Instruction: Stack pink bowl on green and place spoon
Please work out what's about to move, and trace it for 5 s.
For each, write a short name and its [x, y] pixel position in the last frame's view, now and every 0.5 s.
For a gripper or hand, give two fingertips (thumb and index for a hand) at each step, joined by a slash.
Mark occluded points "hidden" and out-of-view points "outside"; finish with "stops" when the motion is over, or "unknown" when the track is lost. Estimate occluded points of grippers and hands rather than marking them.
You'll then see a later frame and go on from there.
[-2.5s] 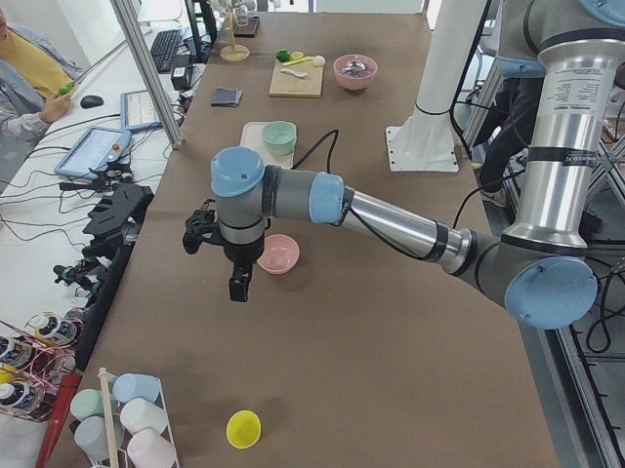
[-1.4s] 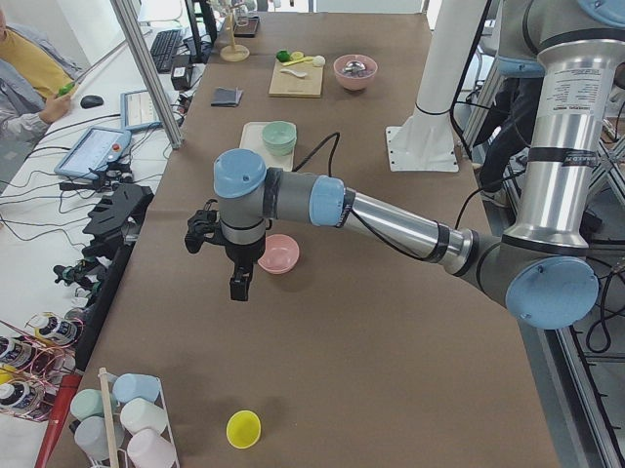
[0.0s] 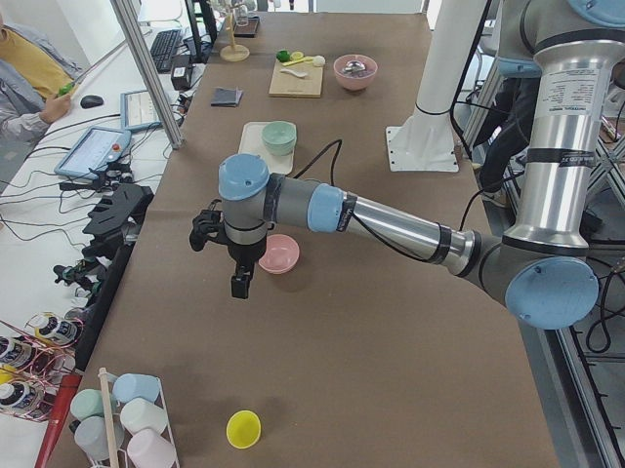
small pink bowl: [277, 254] [277, 254] [277, 254] [277, 254] [277, 254] [276, 251] [274, 242] [271, 233] [268, 203] [263, 160] [260, 122]
left gripper: [240, 297]/[243, 287] [245, 292]/[248, 281] [250, 286]/[252, 276] [254, 282]/[257, 272] [260, 283]/[263, 272] [263, 280]/[266, 269] [261, 269]/[264, 260] [259, 258]/[262, 250] [260, 224]/[261, 218] [261, 177]/[262, 172] [262, 136]/[263, 132]
right gripper: outside outside outside [291, 33]/[291, 29] [292, 38]/[292, 34] [292, 41]/[292, 38] [291, 43]/[291, 39] [289, 44]/[289, 40] [289, 51]/[289, 47] [289, 62]/[289, 58] [289, 72]/[289, 67]

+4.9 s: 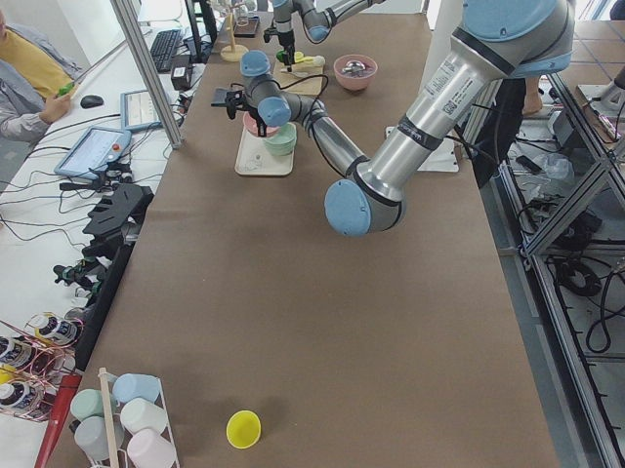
small pink bowl: [260, 123] [261, 118] [266, 120] [272, 126] [279, 132] stops
white spoon: [294, 73] [294, 73] hidden hidden hidden hidden hidden hidden [275, 127] stops
left gripper: [262, 137]/[263, 133] [264, 132]/[265, 128] [267, 131]/[268, 127] [272, 134]/[273, 129] [276, 136]/[277, 131] [265, 156]/[266, 148] [259, 172]/[261, 164] [255, 188]/[257, 179] [251, 202]/[254, 194] [247, 236]/[251, 226] [245, 278]/[248, 267]
right gripper: [289, 71]/[289, 66] [290, 73]/[290, 69] [289, 70]/[289, 67] [285, 65]/[286, 63] [281, 59]/[283, 58] [267, 70]/[272, 70] [265, 86]/[272, 85] [266, 101]/[275, 101] [266, 115]/[277, 115] [268, 76]/[277, 72] [273, 36]/[278, 29]
human hand on the right: [526, 111]/[531, 115] [559, 130]/[563, 134] [567, 155]/[571, 160] [559, 184]/[565, 190] [552, 213]/[559, 219] outside outside outside [596, 250]/[587, 253] outside outside

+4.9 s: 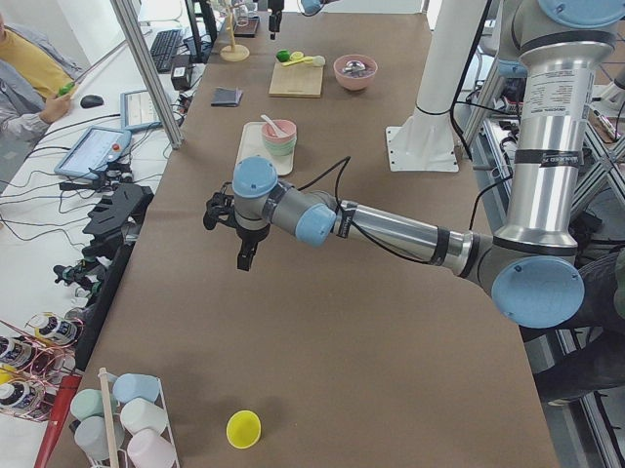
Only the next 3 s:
left gripper: [243, 270]/[247, 259] [252, 323]/[256, 310] [263, 344]/[267, 331] [263, 345]/[267, 332] [261, 342]/[265, 330] stops
right gripper: [271, 39]/[276, 32] [283, 18]/[284, 13] [287, 14]/[288, 10] stops

